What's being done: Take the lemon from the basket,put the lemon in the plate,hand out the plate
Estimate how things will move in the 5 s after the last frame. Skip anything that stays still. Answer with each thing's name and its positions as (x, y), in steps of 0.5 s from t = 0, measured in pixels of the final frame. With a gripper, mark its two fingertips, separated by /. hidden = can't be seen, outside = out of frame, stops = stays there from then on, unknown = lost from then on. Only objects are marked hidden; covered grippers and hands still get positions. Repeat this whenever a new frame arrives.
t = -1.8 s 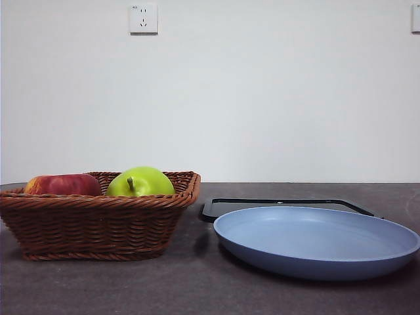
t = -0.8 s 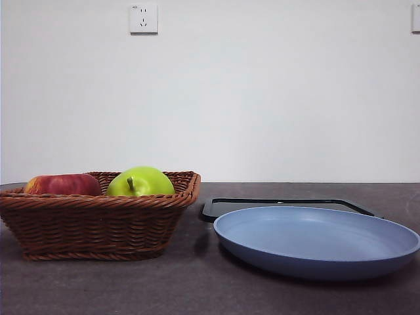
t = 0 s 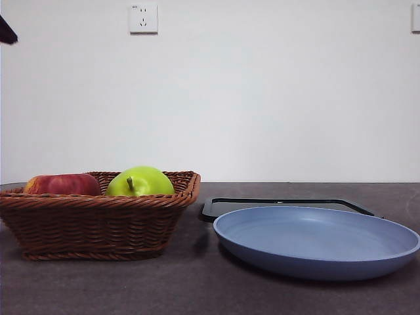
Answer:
yellow lemon: hidden hidden hidden hidden hidden hidden hidden (171, 80) (272, 84) (298, 125) (298, 140)
blue plate: (317, 243) (317, 243) (319, 244) (326, 201) (332, 148) (333, 139) (333, 137) (330, 170) (322, 174) (319, 175) (315, 163)
left gripper: (16, 41)/(0, 66) (33, 43)/(5, 67) (35, 43)/(1, 70) (55, 35)/(21, 71) (127, 98)/(86, 118) (153, 170)/(113, 176) (150, 194)/(113, 195) (185, 102)/(146, 107) (304, 85)/(249, 91) (331, 119)/(274, 122) (304, 98)/(254, 108)
right gripper: outside (396, 211)/(419, 227) (396, 239)/(412, 252) (407, 196)/(416, 208) (418, 141)/(419, 152) (419, 132)/(419, 143) (419, 131)/(419, 142) (414, 164)/(419, 175) (406, 174)/(413, 184) (404, 175)/(411, 185) (397, 159)/(404, 168)

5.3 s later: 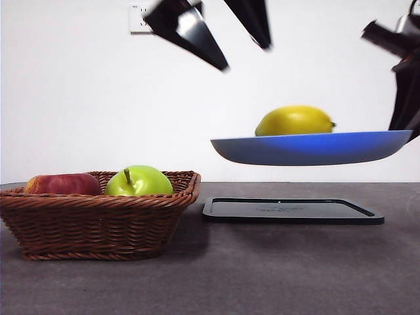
yellow lemon: (295, 125) (273, 167) (268, 189) stops
blue plate: (311, 147) (284, 181) (277, 201) stops
left gripper: (268, 48)/(226, 69) outside outside outside outside (75, 0)/(50, 14) outside outside outside outside outside
right gripper: (390, 138)/(396, 147) (343, 178)/(347, 185) (331, 166)/(340, 174) (352, 105)/(371, 115) (391, 36)/(419, 40) (391, 1)/(419, 0) outside outside outside outside outside

